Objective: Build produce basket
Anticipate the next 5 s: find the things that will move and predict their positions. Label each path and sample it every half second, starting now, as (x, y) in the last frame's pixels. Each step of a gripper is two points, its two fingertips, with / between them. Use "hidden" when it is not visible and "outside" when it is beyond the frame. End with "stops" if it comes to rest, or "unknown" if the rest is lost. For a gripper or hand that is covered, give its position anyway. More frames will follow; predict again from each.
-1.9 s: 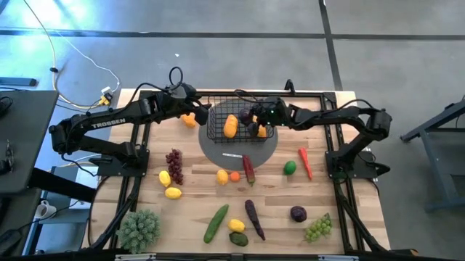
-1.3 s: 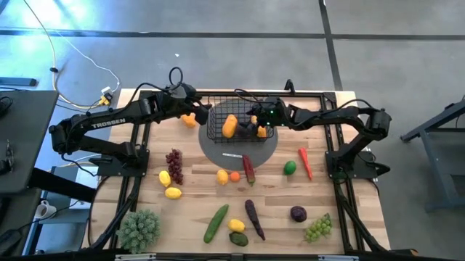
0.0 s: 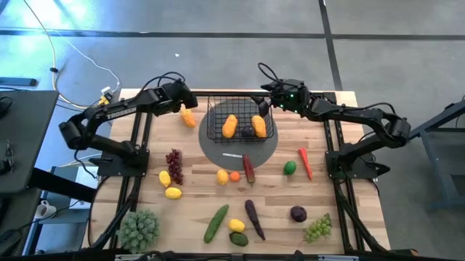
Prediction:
orange papaya: (187, 117) (187, 117) (187, 117) (187, 117) (187, 117) hidden (200, 83) (212, 94) (218, 92) (224, 102) (227, 107)
robot's left gripper: (176, 105)/(187, 103) (179, 114)/(190, 109) (180, 119)/(191, 113) (182, 124)/(193, 120) (184, 122)/(191, 121) (187, 112)/(194, 110) (200, 92)/(207, 91) (212, 101)/(219, 102) (213, 97)/(221, 98) (219, 110)/(226, 112) (221, 115)/(228, 117)

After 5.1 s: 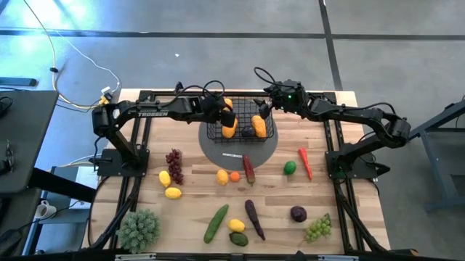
orange papaya: (227, 108) (227, 109) (225, 113) (225, 116) stops
robot's left gripper: (220, 114)/(228, 117) (220, 114)/(228, 117) (219, 114)/(228, 117) (216, 109)/(225, 114) (215, 109)/(221, 116) (210, 112)/(216, 120) (212, 117)/(218, 125) stops
robot's right gripper: (254, 99)/(263, 90) (254, 100)/(263, 91) (254, 100)/(263, 91) (255, 105)/(264, 99) (260, 121)/(269, 116) (270, 144)/(280, 145) (286, 152)/(298, 156) (283, 160)/(297, 163) (283, 166)/(297, 168) (285, 168)/(294, 169) (267, 170)/(275, 169)

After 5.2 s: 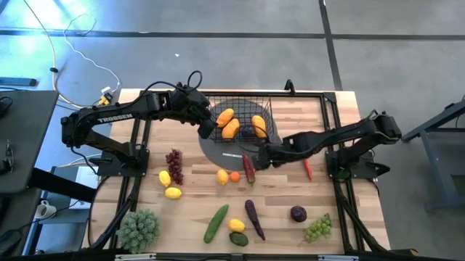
green lime: hidden (243, 133) (245, 119) (246, 109) (245, 112) stops
robot's left gripper: (212, 116)/(218, 124) (212, 116)/(218, 124) (212, 116)/(218, 124) (212, 116)/(218, 124) (212, 116)/(218, 124) (210, 118)/(217, 125) (207, 134)/(213, 142) (201, 156)/(206, 166) (184, 173)/(186, 185) (175, 185)/(172, 199) (171, 186)/(169, 199)
robot's right gripper: (259, 162)/(266, 160) (242, 137)/(247, 133) (244, 119)/(248, 114) (244, 114)/(248, 108) (243, 120)/(247, 112) (242, 118)/(248, 109) (245, 120)/(252, 111) (245, 137)/(252, 128) (246, 161)/(253, 152) (248, 175)/(255, 165) (248, 176)/(255, 165)

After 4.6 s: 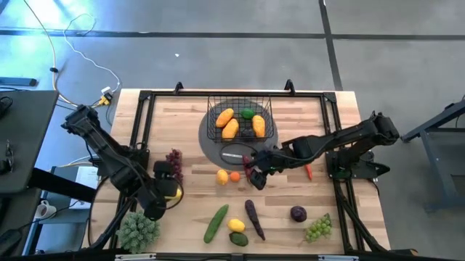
yellow lemon: (173, 193) (173, 193) hidden hidden hidden hidden (197, 182) (214, 162) (225, 138) (225, 111) (226, 106)
robot's left gripper: (173, 185)/(171, 199) (171, 186)/(169, 199) (171, 187)/(169, 199) (173, 187)/(171, 199) (175, 189)/(173, 200) (180, 195)/(179, 204) (197, 183)/(197, 190) (216, 160)/(218, 167) (225, 136)/(228, 142) (225, 111)/(228, 115) (223, 90)/(227, 95)
robot's right gripper: (248, 176)/(255, 165) (248, 176)/(255, 165) (248, 175)/(255, 164) (248, 175)/(255, 164) (248, 175)/(255, 164) (247, 171)/(255, 161) (247, 154)/(255, 145) (250, 134)/(258, 125) (253, 120)/(262, 112) (260, 108)/(269, 100) (262, 105)/(271, 97)

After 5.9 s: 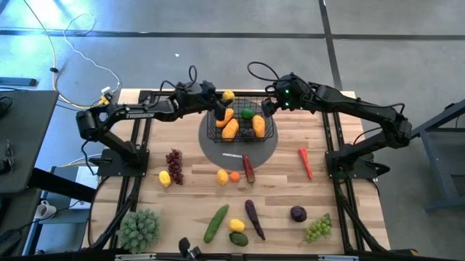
yellow lemon: (227, 96) (231, 101) (232, 103) (237, 117) (237, 127) stops
robot's left gripper: (228, 96)/(232, 100) (231, 100)/(236, 105) (230, 98)/(235, 102) (232, 101)/(238, 108) (232, 100)/(238, 106) (233, 102)/(235, 111) (231, 105)/(233, 114) (233, 115)/(234, 124) (234, 121)/(235, 130) stops
robot's right gripper: (262, 102)/(272, 96) (262, 102)/(272, 96) (262, 102)/(272, 96) (263, 103)/(273, 97) (262, 109)/(272, 103) (258, 132)/(268, 127) (263, 161)/(274, 157) (275, 180)/(287, 176) (289, 197)/(300, 189) (294, 210)/(304, 200) (291, 218)/(302, 209)

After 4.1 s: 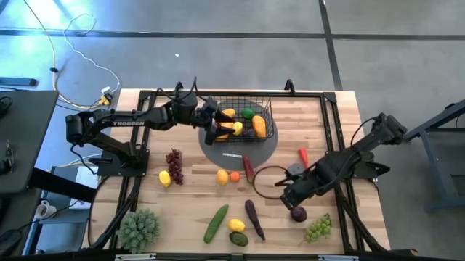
dark purple plum: (299, 214) (299, 214) (299, 214) (299, 215) (300, 217) (291, 213) hidden (252, 152) (243, 128) (245, 106) (245, 103)
robot's left gripper: (235, 122)/(235, 131) (236, 128)/(236, 137) (234, 122)/(237, 131) (217, 114)/(223, 122) (209, 119)/(215, 128) (209, 120)/(214, 129) (208, 119)/(214, 128) (209, 118)/(214, 128) (208, 116)/(214, 126) (205, 111)/(212, 119) (201, 107)/(210, 114)
robot's right gripper: (290, 200)/(301, 191) (294, 212)/(305, 203) (291, 218)/(302, 209) (293, 220)/(303, 211) (296, 221)/(304, 214) (286, 218)/(294, 213) (270, 190)/(278, 186) (252, 158)/(259, 156) (237, 128)/(243, 124) (242, 108)/(248, 103) (246, 100)/(251, 94)

